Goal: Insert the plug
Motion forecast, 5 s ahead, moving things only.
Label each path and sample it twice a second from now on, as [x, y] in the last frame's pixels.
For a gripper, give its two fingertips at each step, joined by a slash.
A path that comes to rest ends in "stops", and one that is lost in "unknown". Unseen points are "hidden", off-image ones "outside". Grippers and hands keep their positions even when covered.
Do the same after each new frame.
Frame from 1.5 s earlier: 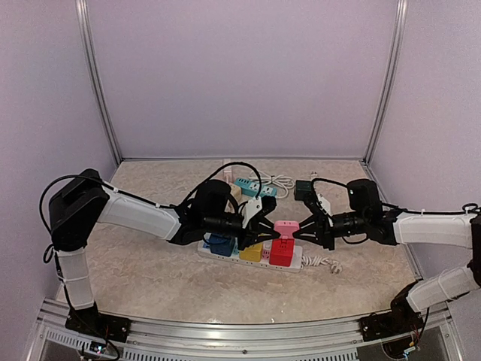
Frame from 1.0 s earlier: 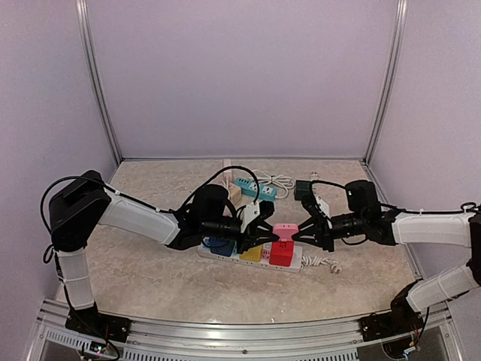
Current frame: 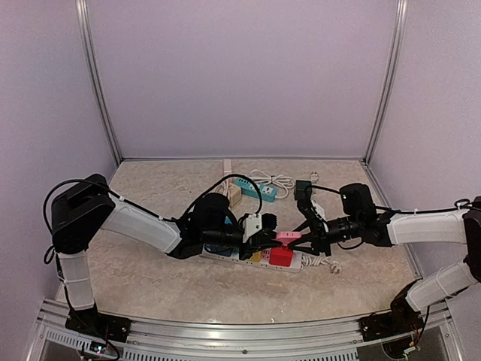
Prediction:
robot's left gripper: [280, 239]/[280, 243] [280, 239]/[280, 244] [281, 236]/[282, 240] [282, 234]/[283, 239] [283, 236]/[283, 241] [283, 236]/[283, 241] [281, 232]/[283, 245] [272, 224]/[274, 241] stops
robot's right gripper: [289, 246]/[290, 237] [286, 249]/[287, 239] [287, 243]/[288, 234] [293, 241]/[295, 227] [292, 244]/[295, 229] [287, 243]/[287, 238] [286, 244]/[286, 239] stops

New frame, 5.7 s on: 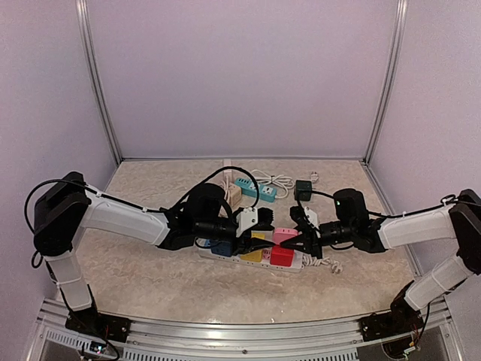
robot's left gripper: [272, 229]/[273, 244] [276, 236]/[277, 238] [277, 237]/[278, 241] [277, 236]/[277, 240] [275, 237]/[275, 241] [275, 234]/[275, 245] [270, 224]/[269, 251] [233, 179]/[237, 206] [146, 168]/[162, 190] [163, 200]/[177, 216] [202, 209]/[213, 225]
robot's right gripper: [282, 244]/[283, 240] [283, 245]/[283, 240] [288, 244]/[289, 232] [291, 243]/[292, 236] [289, 242]/[289, 237] [289, 242]/[290, 237] [291, 239]/[296, 222] [297, 179]/[310, 170] [251, 192]/[263, 188] [217, 230]/[232, 221] [277, 177]/[295, 173]

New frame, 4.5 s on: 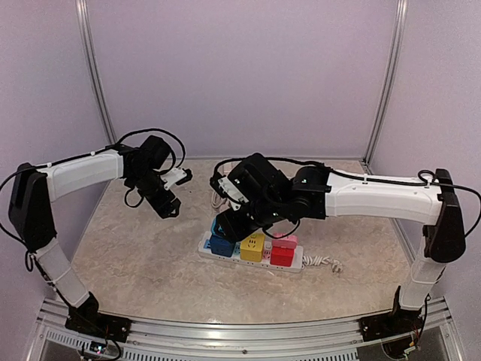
white power strip: [250, 255] [250, 255] [250, 258] [250, 264] stops
yellow cube socket: [252, 247] [252, 247] [252, 250] [253, 256] stops
dark blue cube socket: [222, 243] [222, 243] [222, 251] [222, 262] [223, 267] stops
light blue plug adapter: [223, 227] [223, 227] [221, 234] [221, 245] [221, 250] stops
teal power strip: hidden [255, 190] [255, 190] [255, 190] [255, 190] [253, 190] [248, 198] [242, 212] [236, 225] [233, 231] [233, 231]
beige cube socket: hidden [232, 196] [232, 196] [232, 196] [232, 196] [231, 196] [224, 202] [211, 212] [199, 222] [193, 226] [193, 226]
dark green cube plug: hidden [303, 190] [303, 190] [303, 190] [303, 190] [303, 190] [305, 193] [308, 197] [310, 202] stops
robot's left gripper: [163, 200]/[177, 216] [202, 209]/[213, 225] [208, 222]/[215, 234] [206, 245]/[211, 257] [184, 187]/[197, 203] [182, 186]/[196, 201] [174, 184]/[188, 199] [166, 184]/[181, 198] [202, 179]/[217, 195] [211, 176]/[227, 184] [222, 178]/[225, 179]
robot's right gripper: [217, 230]/[232, 221] [277, 177]/[295, 173] [288, 180]/[305, 177] [292, 180]/[308, 177] [261, 181]/[279, 172] [259, 199]/[269, 190] [262, 217]/[266, 208] [247, 240]/[248, 225] [252, 197]/[265, 173] [266, 190]/[286, 171] [267, 184]/[289, 167]

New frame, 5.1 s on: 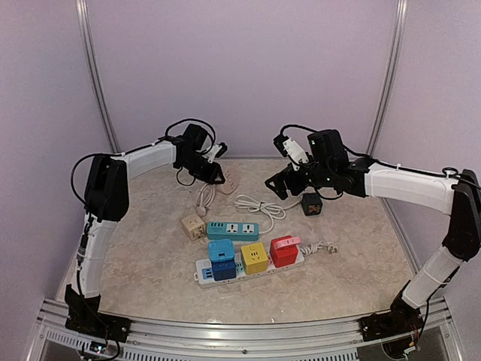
round pink power socket: [226, 180] [202, 198] [196, 203] [193, 203] [193, 204] [194, 209] [195, 213] stops
dark green cube plug: [312, 204] [312, 204] [312, 204] [312, 204] [312, 204] [312, 204] [312, 204] [312, 204] [311, 204] [298, 190] [259, 156]
robot's left gripper: [217, 180]/[222, 182] [190, 202]/[193, 203] [165, 198]/[177, 203] [173, 187]/[187, 202] [190, 192]/[204, 206] [194, 199]/[204, 215] [186, 179]/[195, 196] [177, 199]/[184, 216] [176, 198]/[183, 215] [179, 183]/[187, 200] [194, 134]/[206, 149]
robot's right gripper: [266, 183]/[289, 167] [256, 184]/[277, 169] [253, 188]/[273, 174] [254, 185]/[276, 172] [256, 187]/[278, 174] [256, 188]/[278, 175] [263, 178]/[288, 167] [298, 185]/[323, 183] [305, 210]/[320, 208] [308, 206]/[322, 202] [256, 168]/[269, 153]

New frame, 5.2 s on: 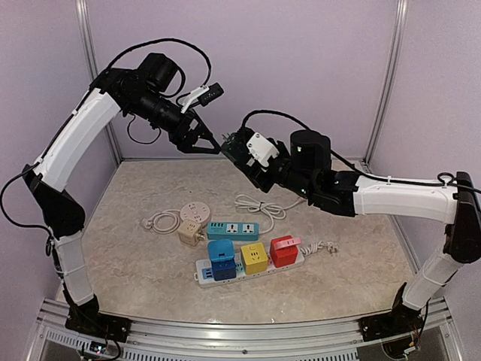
dark green cube plug: [236, 150] [230, 150] [228, 152] [229, 148] [229, 146] [221, 136] [209, 117] [196, 98] [232, 137] [249, 146] [251, 145]
robot's left gripper: [209, 137]/[218, 150] [219, 145]/[227, 151] [223, 148]/[230, 152] [228, 157]/[236, 160] [228, 153]/[237, 156] [227, 149]/[233, 150] [207, 137]/[215, 145] [180, 85]/[179, 111] [234, 115]/[225, 144] [251, 128]/[245, 157] [251, 129]/[249, 158]
robot's right gripper: [237, 164]/[250, 146] [229, 164]/[242, 146] [229, 167]/[242, 148] [228, 162]/[241, 143] [227, 162]/[240, 143] [228, 162]/[241, 143] [238, 148]/[263, 125] [245, 123]/[261, 112] [251, 134]/[250, 121] [265, 156]/[255, 133] [256, 164]/[245, 144]

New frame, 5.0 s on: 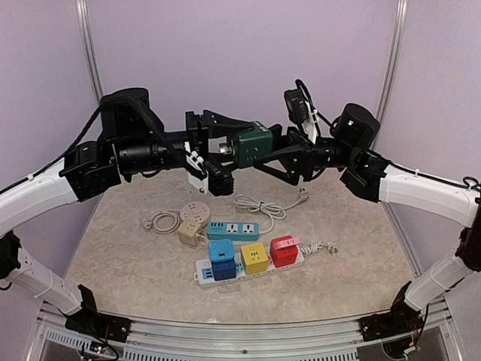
pink flat plug adapter: [287, 242] [287, 242] [287, 242] [287, 242] [292, 241] [313, 237] [334, 234] [350, 231] [356, 230] stops
white power strip: [250, 266] [250, 266] [250, 266] [250, 266] [255, 265] [275, 260] [295, 255] [311, 253] [316, 253] stops
red cube socket: [283, 252] [283, 252] [283, 252] [283, 252] [288, 251] [308, 247] [328, 243] [344, 239] [349, 238] stops
yellow cube socket: [254, 258] [254, 258] [254, 258] [254, 258] [259, 257] [280, 251] [301, 247] [318, 244] [324, 244] stops
dark blue cube socket: [223, 267] [223, 267] [223, 267] [223, 267] [228, 265] [250, 258] [273, 253] [291, 252] [297, 251] stops
light blue plug adapter: [221, 250] [221, 250] [221, 250] [221, 250] [226, 248] [249, 242] [273, 237] [292, 235] [298, 235] stops
teal power strip: [233, 231] [233, 231] [233, 231] [233, 231] [233, 231] [233, 231] [233, 231] [233, 231] [233, 231] [233, 231] [229, 241]
dark green cube plug: [251, 145] [252, 153] [249, 157] [287, 165] [304, 171] [317, 171] [328, 171] [335, 170] [331, 171] [327, 171] [323, 175]
robot's left gripper: [251, 128]/[249, 157] [251, 135]/[249, 164] [249, 122]/[247, 170] [196, 217]/[197, 242] [192, 264]/[193, 279] [215, 256]/[217, 269] [261, 240]/[263, 252] [281, 230]/[284, 246] [229, 212]/[227, 239] [219, 218]/[217, 241] [218, 237]/[219, 249]
robot's right gripper: [255, 163]/[244, 145] [256, 162]/[243, 143] [251, 162]/[246, 148] [282, 166]/[296, 160] [299, 173]/[314, 167] [310, 170]/[325, 163] [328, 171]/[344, 166] [332, 170]/[348, 164] [325, 171]/[342, 166] [318, 171]/[335, 166] [318, 172]/[335, 168]

